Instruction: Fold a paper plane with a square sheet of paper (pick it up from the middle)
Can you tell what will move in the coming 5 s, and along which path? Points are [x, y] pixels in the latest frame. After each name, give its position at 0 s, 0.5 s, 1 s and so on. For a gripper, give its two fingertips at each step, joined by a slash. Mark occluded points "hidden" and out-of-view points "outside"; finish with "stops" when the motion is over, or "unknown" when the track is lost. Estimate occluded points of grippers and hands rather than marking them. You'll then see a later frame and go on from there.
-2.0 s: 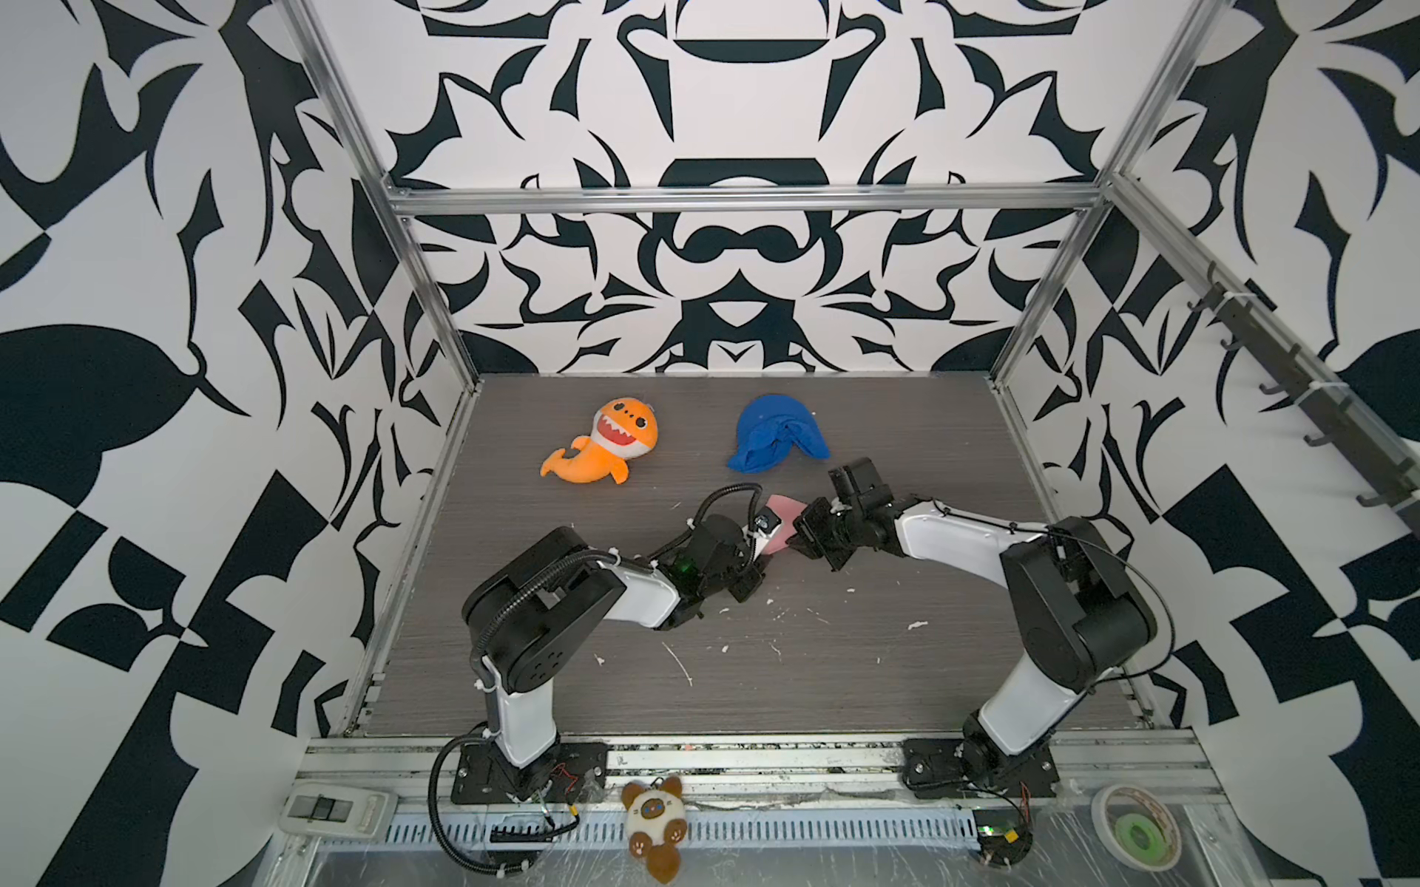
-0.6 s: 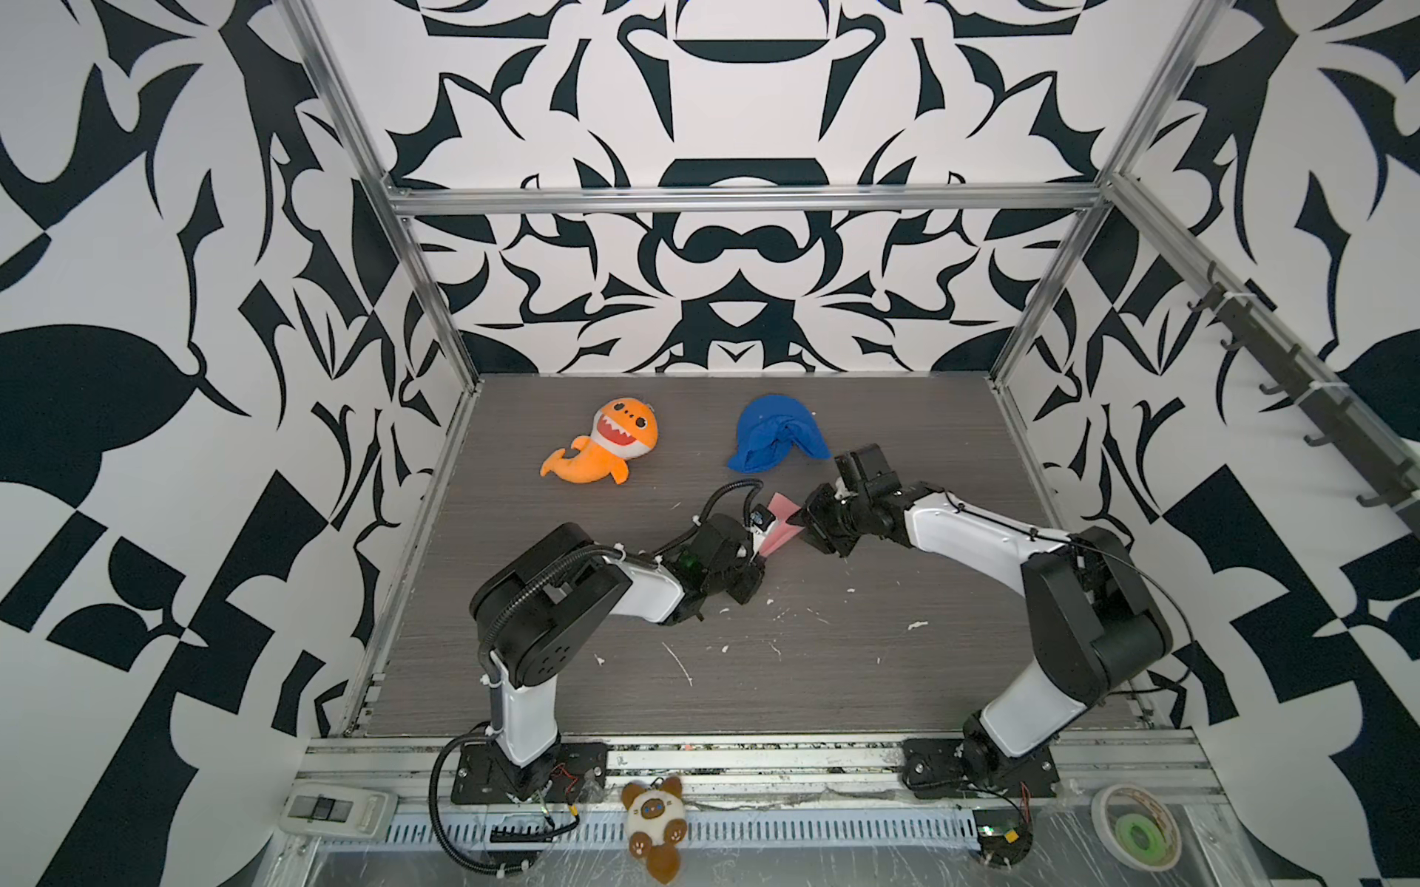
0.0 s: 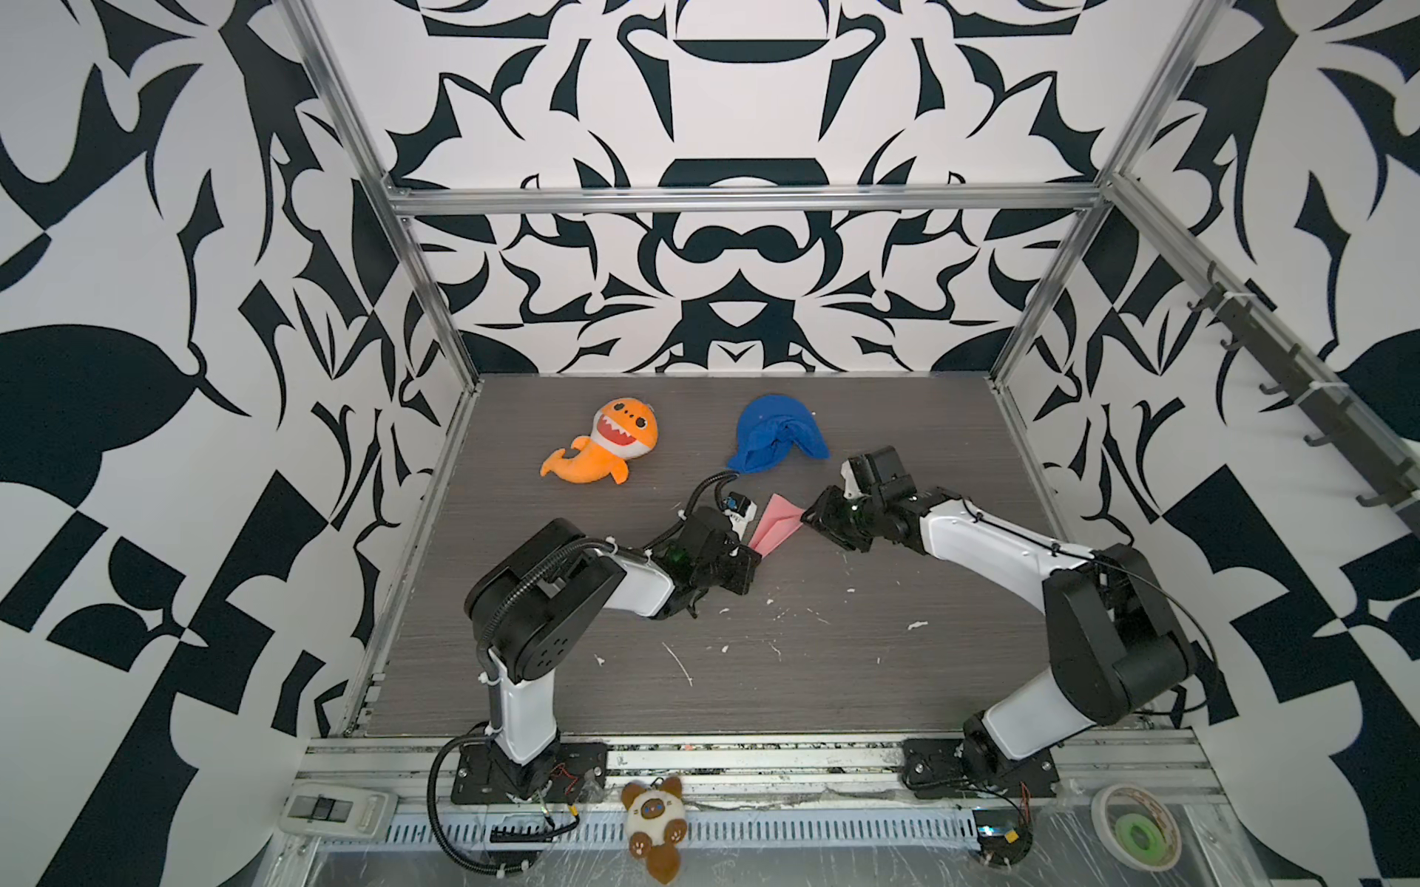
robot's right gripper: [802, 518]/[817, 528] [790, 541]/[805, 545] [761, 536]/[765, 537] [758, 536]/[760, 537] [763, 538]/[765, 539] stops

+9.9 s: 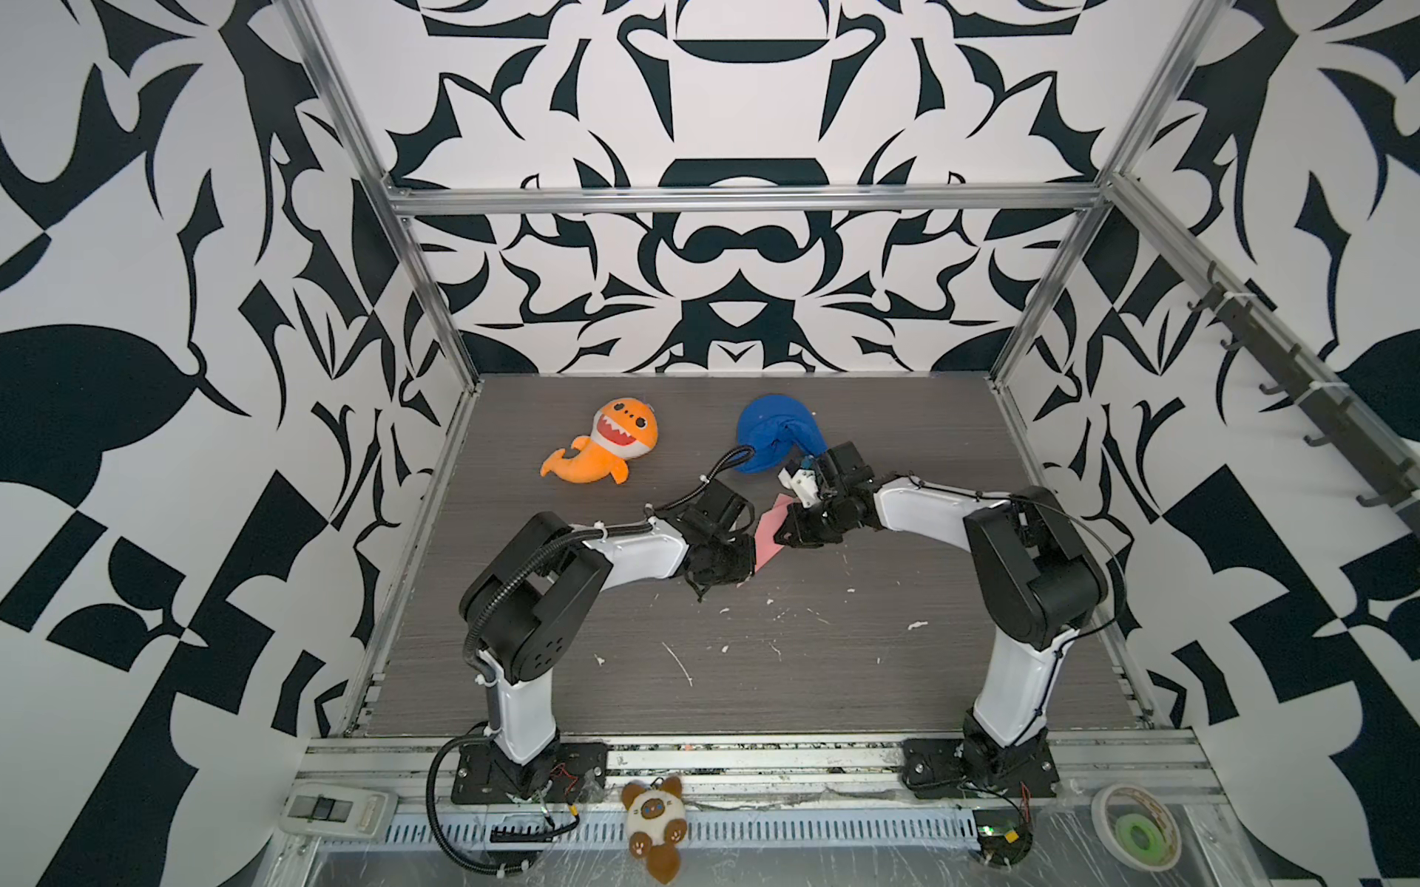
robot's right gripper: [775, 540]/[775, 540] [763, 544]/[763, 544] [783, 541]/[783, 541] [792, 531]/[792, 531] [768, 514]/[768, 514] [789, 521]/[789, 521] [800, 521]/[800, 521] [803, 523]/[803, 523] [800, 524]/[800, 524] stops

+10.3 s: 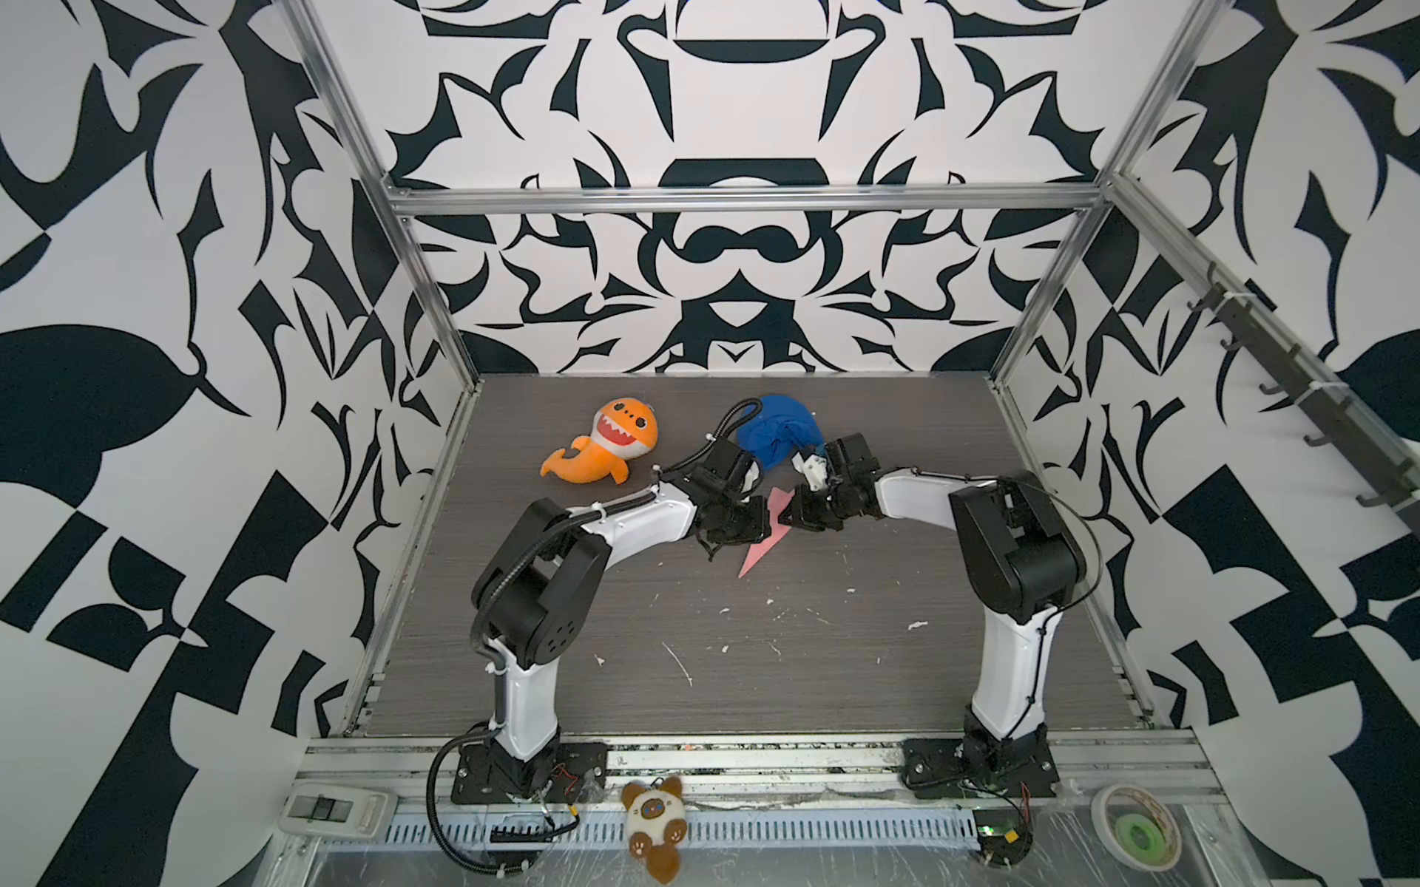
robot's left gripper: [764, 533]/[770, 532] [760, 552]/[764, 552] [750, 564]/[754, 563] [746, 571]/[749, 570] [738, 583]/[740, 583] [760, 540]/[762, 540] [753, 558]/[754, 558] [752, 559]/[753, 559] [753, 559]/[753, 559] [742, 546]/[769, 543] [645, 531]/[694, 515]
robot's right gripper: [780, 520]/[781, 520] [781, 520]/[782, 520] [781, 520]/[782, 520] [782, 520]/[783, 520] [782, 520]/[783, 520] [778, 523]/[779, 524] [766, 541]/[767, 541] [775, 536]/[775, 536] [819, 508]/[819, 508] [803, 501]/[807, 502] [771, 522]/[793, 523]

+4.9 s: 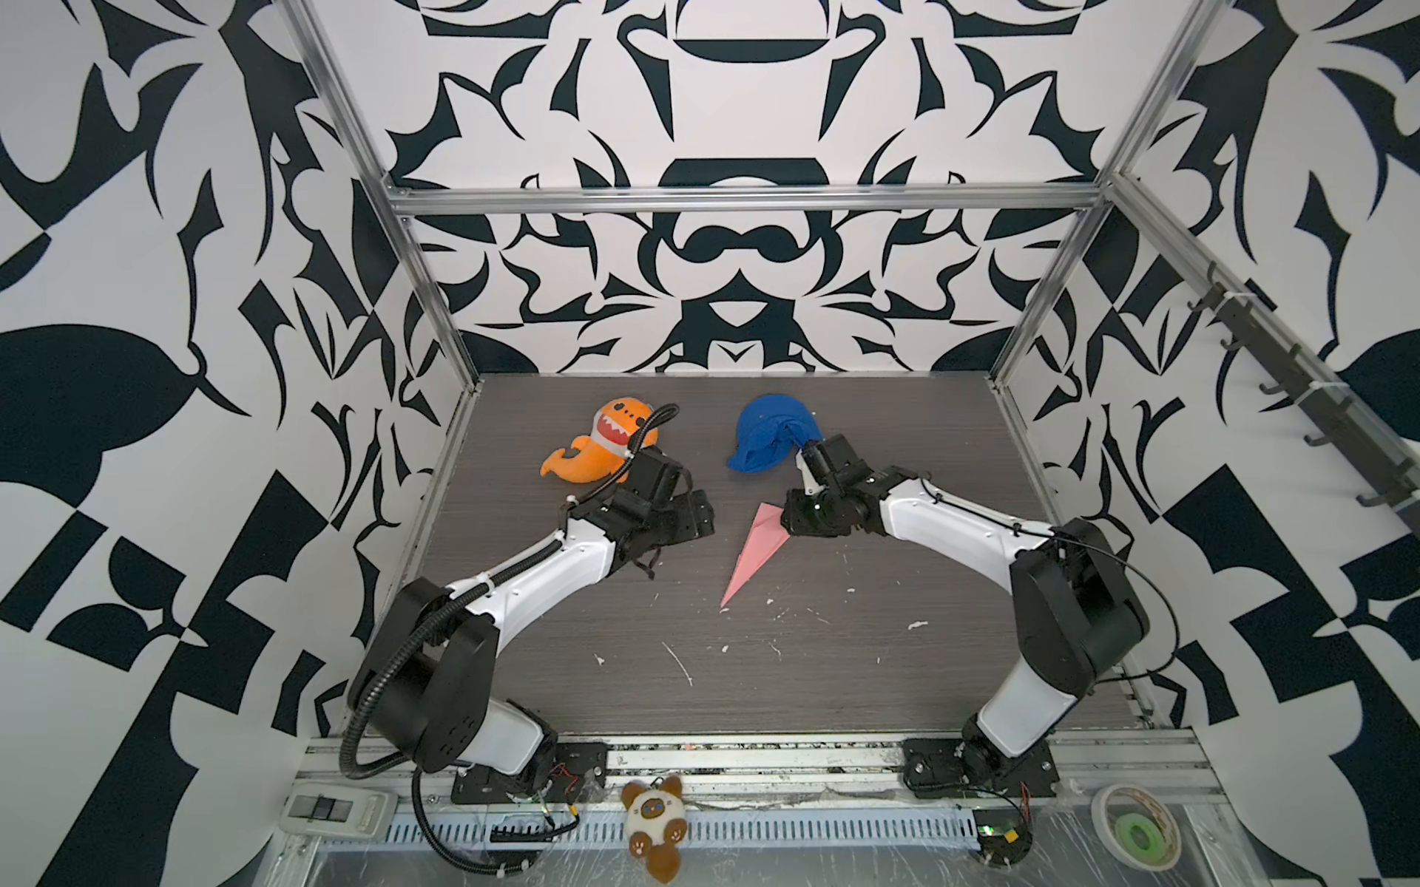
pink paper plane: [757, 546] [756, 547] [754, 552] [738, 545] [697, 521] [703, 546] [707, 546] [705, 552] [703, 557] stops
robot's left gripper: [666, 526]/[712, 513] [607, 537]/[657, 516] [610, 544]/[660, 524] [617, 546]/[666, 525] [606, 525]/[650, 497] [642, 536]/[677, 511] [696, 546]/[722, 533] [688, 565]/[710, 555] [695, 568]/[721, 561] [695, 574]/[717, 572] [689, 574]/[702, 573]
robot's right gripper: [781, 520]/[798, 522] [741, 527]/[776, 528] [755, 542]/[781, 544] [774, 551]/[775, 551] [712, 513]/[712, 513] [725, 541]/[725, 542] [722, 541]/[723, 541] [718, 540]/[720, 541] [723, 551]/[726, 552] stops

